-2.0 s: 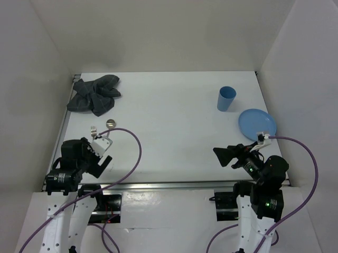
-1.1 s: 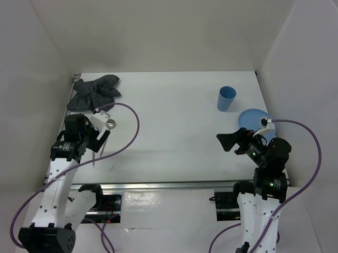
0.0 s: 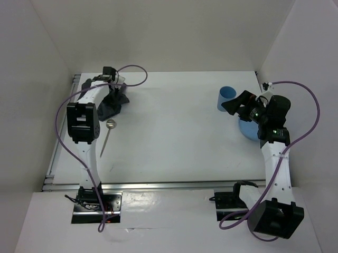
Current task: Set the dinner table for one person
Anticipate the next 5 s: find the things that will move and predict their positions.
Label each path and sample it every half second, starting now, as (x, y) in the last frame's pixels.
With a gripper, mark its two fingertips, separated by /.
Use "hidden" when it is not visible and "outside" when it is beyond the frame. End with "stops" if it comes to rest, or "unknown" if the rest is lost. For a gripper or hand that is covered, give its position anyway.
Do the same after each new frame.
dark checked cloth placemat: (104, 99) (168, 122) (176, 124) (176, 124) (176, 124) (171, 127) (167, 111) (168, 121) (165, 131) (166, 125) (165, 123)
robot's left gripper: (109, 103)/(109, 103) (139, 109)/(149, 120) (144, 97)/(155, 105) (140, 103)/(151, 110) (147, 108)/(147, 108) (142, 106)/(142, 106) (120, 95)/(120, 95) (111, 106)/(111, 106) (125, 106)/(125, 106) (113, 94)/(128, 98) (127, 121)/(139, 130)
robot's right gripper: (223, 103)/(234, 108) (217, 105)/(229, 111) (199, 118)/(215, 124) (212, 127)/(226, 136) (210, 125)/(222, 132) (213, 126)/(213, 126) (217, 103)/(217, 103) (223, 103)/(223, 103) (207, 106)/(207, 106) (200, 90)/(214, 92) (207, 135)/(207, 135)

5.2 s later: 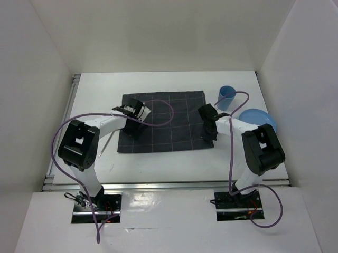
dark checked cloth placemat: (164, 122) (165, 127) (166, 132) (166, 134) (165, 135) (165, 135) (165, 135) (165, 135) (165, 134) stops
blue plate: (257, 124) (257, 124) (257, 125) (257, 125) (258, 127) (261, 139) (258, 141) (249, 135) (238, 129) (218, 123) (183, 120)
robot's left gripper: (124, 129)/(135, 138) (123, 132)/(134, 142) (124, 137)/(135, 147) (123, 145)/(134, 154) (124, 142)/(134, 151) (123, 143)/(134, 152) (127, 136)/(138, 145) (119, 135)/(130, 143) (121, 132)/(131, 141) (121, 128)/(132, 137) (105, 126)/(118, 130)
robot's right gripper: (206, 140)/(206, 140) (208, 150)/(208, 150) (215, 153)/(217, 154) (244, 121)/(255, 132) (238, 123)/(252, 129) (244, 128)/(244, 128) (239, 125)/(239, 125) (229, 122)/(229, 122) (219, 121)/(219, 121) (204, 117)/(204, 117) (162, 134)/(162, 134)

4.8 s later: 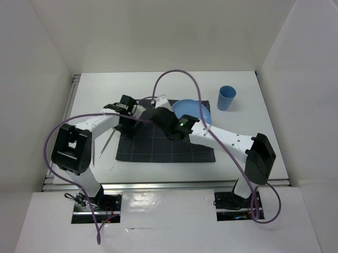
blue plate: (191, 116) (173, 126) (168, 133) stops
metal spoon: (110, 137) (110, 137) (110, 137) (110, 137) (110, 137) (110, 136) (107, 119) (109, 106) (111, 105) (132, 100) (176, 117)
robot's left gripper: (119, 130)/(130, 138) (94, 128)/(108, 129) (91, 129)/(105, 130) (93, 133)/(106, 135) (104, 138)/(112, 141) (110, 140)/(110, 140) (108, 123)/(108, 123) (110, 105)/(110, 105) (113, 109)/(113, 109) (109, 107)/(112, 106) (99, 120)/(103, 119)
robot's right gripper: (172, 124)/(172, 124) (158, 139)/(158, 139) (155, 147)/(155, 147) (148, 151)/(158, 141) (152, 134)/(166, 127) (157, 132)/(173, 126) (143, 137)/(158, 131) (112, 131)/(123, 124) (108, 127)/(114, 125) (125, 125)/(125, 125) (179, 127)/(179, 127)

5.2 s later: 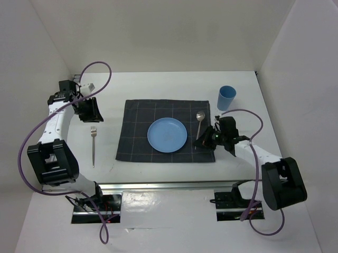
metal spoon: (199, 128) (197, 133) stops
metal fork: (93, 145) (93, 145) (93, 145) (93, 145) (93, 145) (94, 145) (95, 143) (110, 119) (134, 126) (136, 132) (136, 132)
robot's left gripper: (99, 121)/(103, 120) (99, 121)/(102, 120) (98, 121)/(102, 121) (98, 122)/(102, 121) (85, 138)/(97, 140) (89, 147)/(97, 149) (95, 146)/(95, 146) (112, 117)/(112, 117) (135, 130)/(135, 130) (136, 135)/(136, 135) (135, 135)/(139, 135)
robot's right gripper: (193, 143)/(193, 143) (194, 148)/(194, 148) (194, 147)/(196, 149) (195, 147)/(199, 150) (197, 143)/(206, 149) (200, 140)/(210, 145) (201, 139)/(211, 144) (202, 134)/(212, 139) (203, 135)/(214, 141) (204, 136)/(214, 142) (205, 137)/(216, 142)

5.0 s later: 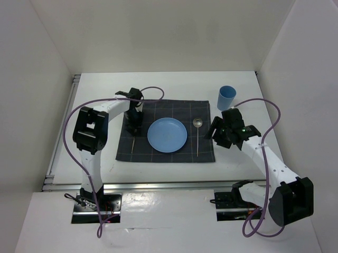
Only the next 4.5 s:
blue cup: (226, 99) (226, 99) (226, 99) (225, 96) (206, 94) (194, 101) (192, 104) stops
robot's left gripper: (134, 135)/(140, 135) (133, 129)/(140, 130) (123, 119)/(130, 120) (114, 124)/(121, 124) (114, 127)/(121, 127) (114, 128)/(121, 128) (114, 128)/(121, 128) (110, 126)/(117, 126) (86, 125)/(93, 124) (81, 125)/(89, 124)
robot's right gripper: (205, 137)/(217, 143) (218, 104)/(233, 112) (229, 91)/(242, 97) (233, 97)/(233, 97) (208, 91)/(209, 91) (200, 98)/(201, 99) (195, 100)/(203, 100) (219, 87)/(237, 91) (243, 117)/(260, 126) (244, 115)/(260, 125)

